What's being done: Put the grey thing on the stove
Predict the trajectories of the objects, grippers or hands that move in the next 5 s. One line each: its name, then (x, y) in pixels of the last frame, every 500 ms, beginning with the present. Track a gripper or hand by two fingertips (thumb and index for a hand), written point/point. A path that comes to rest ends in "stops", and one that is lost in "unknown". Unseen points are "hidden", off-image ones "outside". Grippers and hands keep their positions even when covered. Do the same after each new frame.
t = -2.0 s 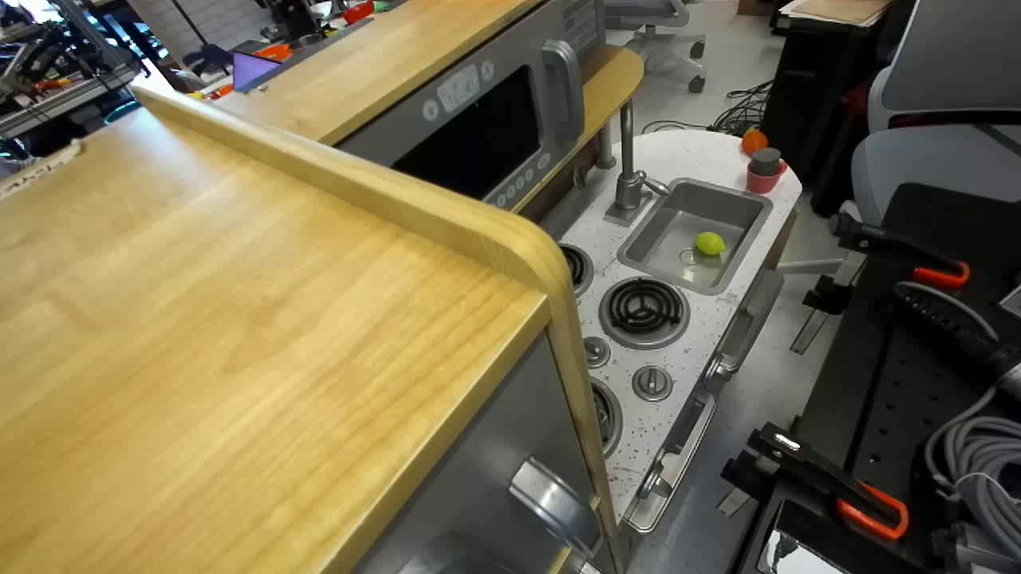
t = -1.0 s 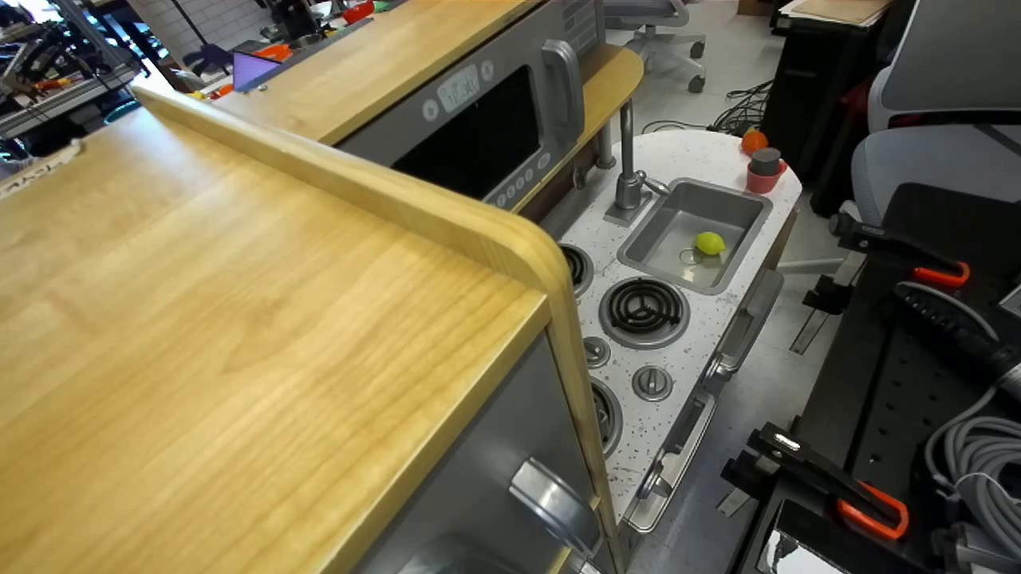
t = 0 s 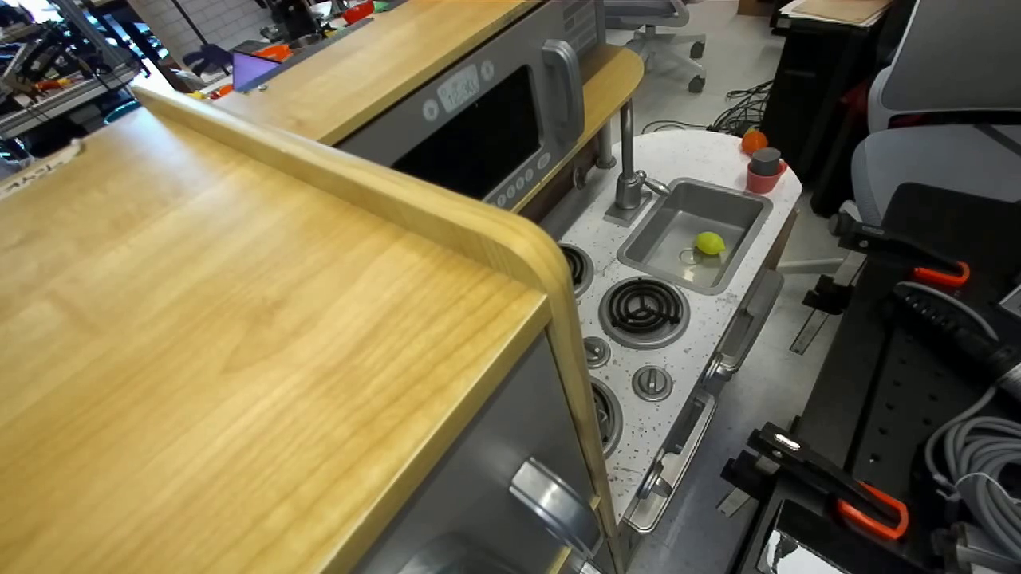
gripper: outside outside outside outside/(850, 27) (856, 26)/(823, 58) (836, 59)/(805, 88) (832, 94)/(804, 122) (813, 123)/(789, 150) (797, 141)/(778, 169) (773, 133)/(759, 162) (768, 130)/(754, 160)

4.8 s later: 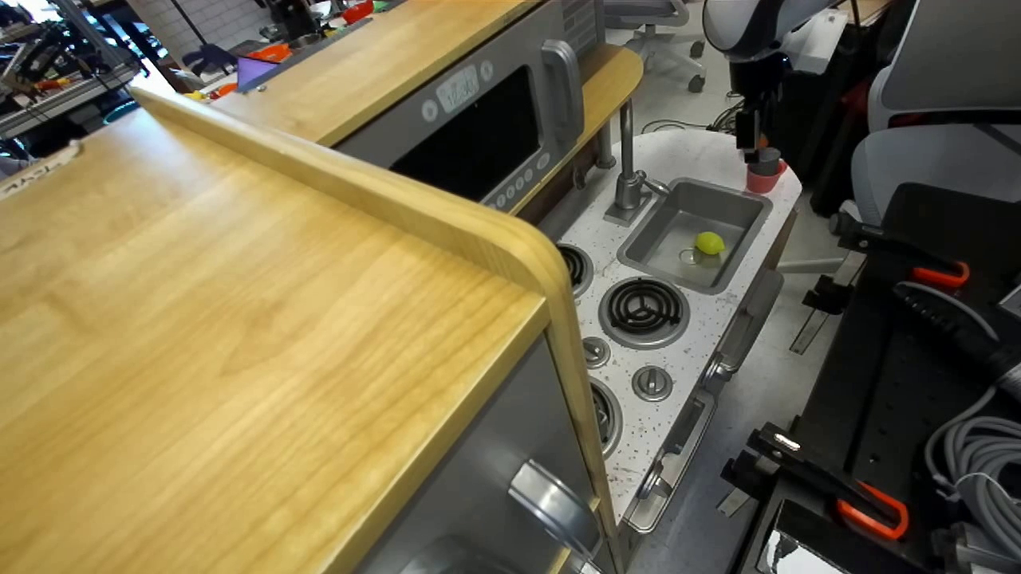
small grey cup: (764, 166) (764, 166) (764, 166) (764, 167) (765, 167) (771, 158) (764, 170) (737, 202) (702, 238) (672, 268) (664, 275)
human hand: outside outside outside outside outside outside (69, 142)/(62, 156) (72, 130)/(65, 143) (78, 110)/(71, 121) (89, 93)/(81, 103) (131, 89)/(128, 100)
gripper: (767, 129)/(754, 159) (766, 132)/(753, 162) (771, 139)/(759, 168) (773, 153)/(764, 175) (772, 159)/(766, 173) (778, 144)/(772, 158) (776, 146)/(772, 161) (744, 183)/(743, 198) (703, 221)/(702, 238) (679, 252)/(677, 270) (669, 257)/(670, 275)

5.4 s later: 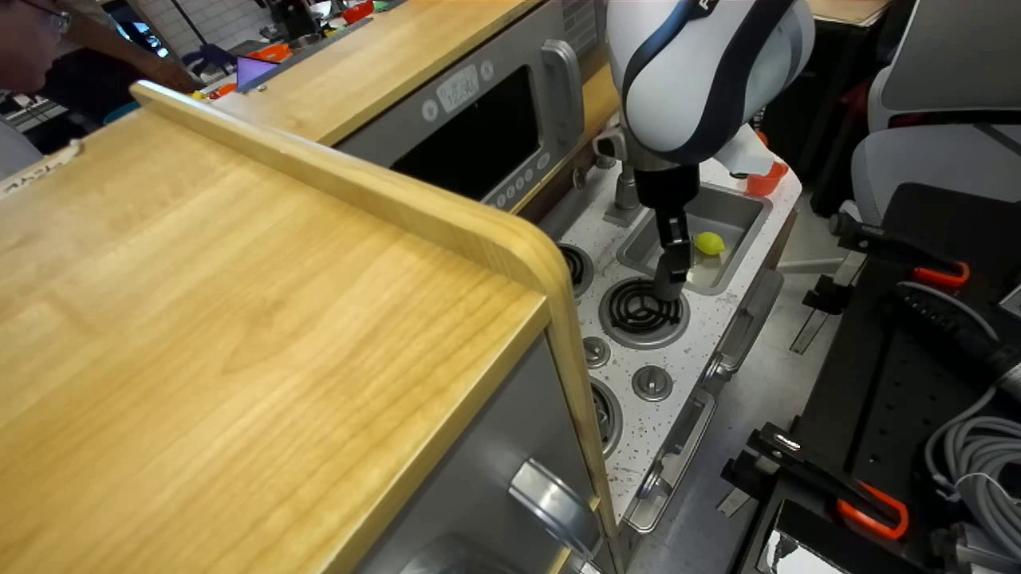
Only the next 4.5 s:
human hand: (195, 88)/(201, 97) (207, 80)/(213, 91) (207, 76)/(209, 88) (207, 72)/(203, 85) (205, 70)/(199, 83) (202, 68)/(195, 81) stops
gripper: (675, 260)/(680, 277) (679, 264)/(689, 280) (675, 257)/(688, 274) (669, 262)/(681, 278) (673, 265)/(682, 284) (676, 270)/(684, 289) (677, 271)/(683, 291) (677, 270)/(688, 311) (677, 269)/(688, 312) (695, 256)/(705, 299)

